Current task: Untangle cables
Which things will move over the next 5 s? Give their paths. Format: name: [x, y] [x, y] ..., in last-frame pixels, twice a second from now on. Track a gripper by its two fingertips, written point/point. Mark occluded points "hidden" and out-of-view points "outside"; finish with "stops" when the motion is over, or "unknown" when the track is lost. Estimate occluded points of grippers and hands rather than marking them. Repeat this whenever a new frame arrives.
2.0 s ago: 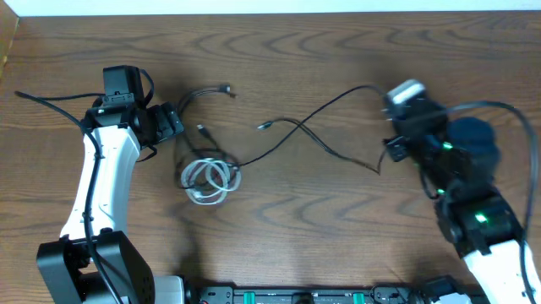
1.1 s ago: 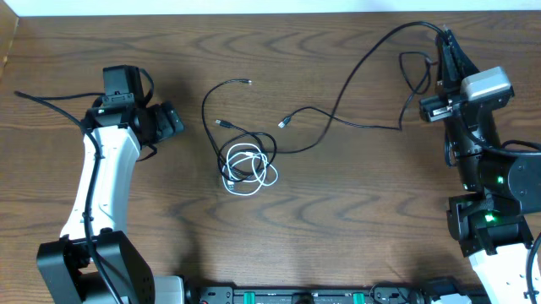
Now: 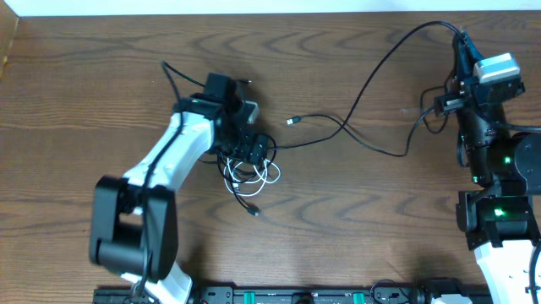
long black cable: [353, 120] [377, 118] [398, 117] [411, 119] [414, 123] [411, 127] [417, 141] [424, 155] [432, 155] [438, 157] [444, 163]
short black cable: [236, 139] [230, 139] [221, 139] [202, 139] [186, 137] [181, 134] [194, 128] [213, 124] [217, 124] [221, 123] [222, 121]
white cable: [250, 171] [245, 171] [236, 169] [217, 165] [201, 160] [193, 155] [200, 148] [213, 144] [217, 145] stops
left gripper: [264, 142]/[254, 160] [252, 148]/[243, 160] [236, 151]/[229, 159] [212, 148]/[206, 155] [191, 145]/[187, 153] [180, 144]/[176, 151] [192, 139]/[190, 147] [210, 139]/[208, 147] [206, 146]/[203, 154] [205, 147]/[202, 154] [206, 141]/[205, 149]

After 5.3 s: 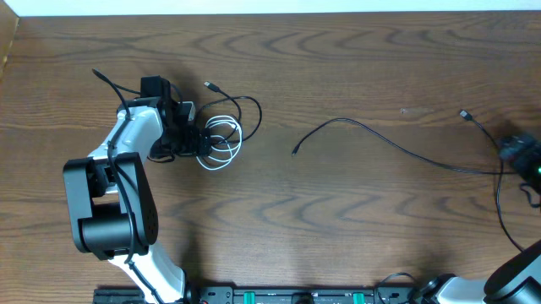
long black cable: [448, 166] [448, 166] [448, 166] [448, 166] [440, 173] [447, 118] [471, 84] [490, 85] [506, 96] [537, 146] [521, 168]
right gripper: [500, 154]/[508, 139] [480, 151]/[488, 134] [466, 152]/[474, 132] [474, 169]/[483, 149] [483, 174]/[487, 164] [521, 97]/[527, 90] outside outside outside outside outside

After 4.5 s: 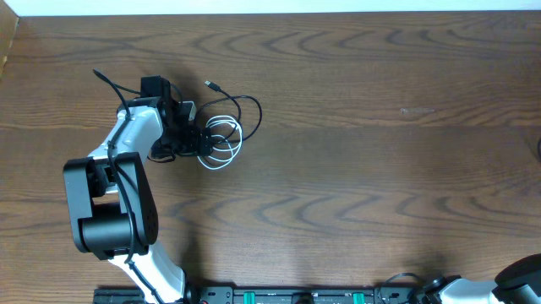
long black cable: [539, 149] [520, 169] [509, 176] [509, 173] [509, 171] [509, 171] [509, 171] [509, 171] [509, 171] [509, 171] [504, 168]
right gripper: outside outside outside outside [497, 120]/[507, 106] [453, 153]/[461, 135] [424, 185]/[431, 163] [421, 210]/[430, 189] [424, 219]/[433, 198] [428, 215]/[436, 198] [426, 211]/[431, 199]

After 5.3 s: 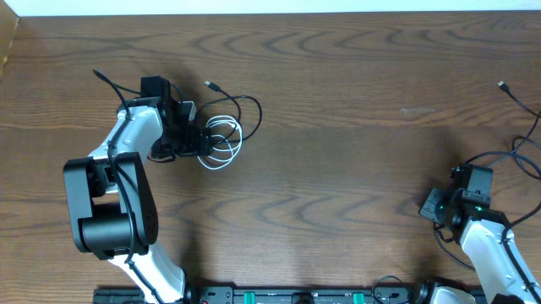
long black cable: [500, 165] [514, 153] [523, 144] [526, 139] stops
right gripper: [429, 210]/[432, 203] [479, 141]/[484, 137] [519, 98]/[525, 96] [535, 110]/[539, 106] outside outside [507, 176]/[512, 160] [484, 145]/[492, 128] [429, 115]/[437, 96] [339, 141]/[335, 125] [285, 157]/[274, 142]

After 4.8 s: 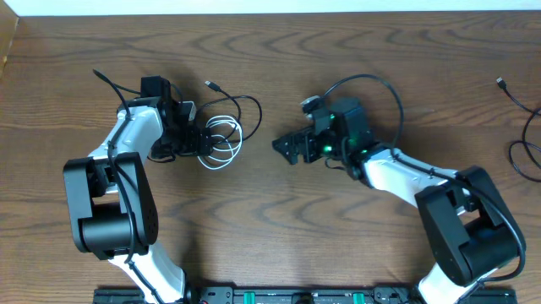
short black cable: [223, 120] [223, 120] [223, 117] [223, 112] [222, 113] [220, 119] [221, 137] [224, 137] [234, 133] [245, 130] [271, 133]
white cable: [220, 141] [220, 141] [220, 139] [220, 137] [209, 135] [195, 133] [197, 149] [207, 139] [228, 118] [249, 97] [285, 93]
left gripper: [207, 138]/[206, 145] [207, 138]/[206, 145] [205, 136]/[203, 146] [197, 140]/[193, 151] [186, 130]/[185, 136] [169, 102]/[173, 107] [161, 89]/[166, 93] [180, 82]/[186, 86] [179, 90]/[185, 94] [179, 98]/[185, 102] [191, 105]/[195, 111]
right gripper: [285, 157]/[274, 143] [286, 157]/[275, 142] [286, 157]/[275, 141] [287, 157]/[276, 141] [287, 157]/[275, 141] [282, 155]/[277, 138] [259, 146]/[277, 123] [240, 148]/[250, 112] [280, 115]/[287, 92] [320, 82]/[325, 72] [355, 64]/[359, 59]

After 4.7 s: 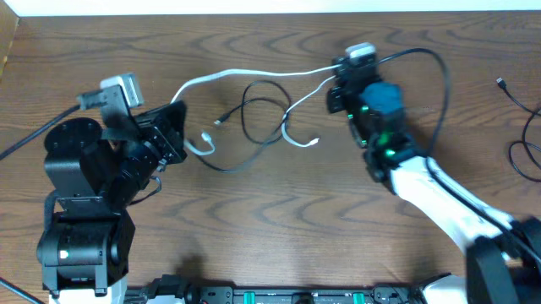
short black cable: [249, 128] [286, 137] [323, 145] [340, 149] [341, 150] [341, 150] [341, 150] [335, 142] [300, 109] [268, 86] [257, 83]
white cable: [258, 89] [303, 96] [348, 102] [379, 105] [395, 103] [393, 103] [392, 105] [392, 103] [403, 94] [416, 90] [423, 93]
left gripper: [178, 101]/[184, 106] [199, 107]/[203, 115] [219, 113]/[221, 124] [255, 128]/[253, 142] [307, 148]/[298, 166] [352, 160]/[336, 178] [359, 167]/[350, 178] [351, 165]/[346, 171] [317, 132]/[312, 138] [286, 107]/[282, 113] [274, 101]/[271, 108]
right gripper: [336, 69]/[340, 64] [367, 60]/[372, 55] [399, 51]/[405, 46] [424, 51]/[429, 47] [437, 58]/[442, 53] [432, 60]/[437, 55] [429, 62]/[433, 58] [433, 62]/[437, 58] [471, 69]/[474, 63] [501, 78]/[505, 72] [509, 83]/[514, 78]

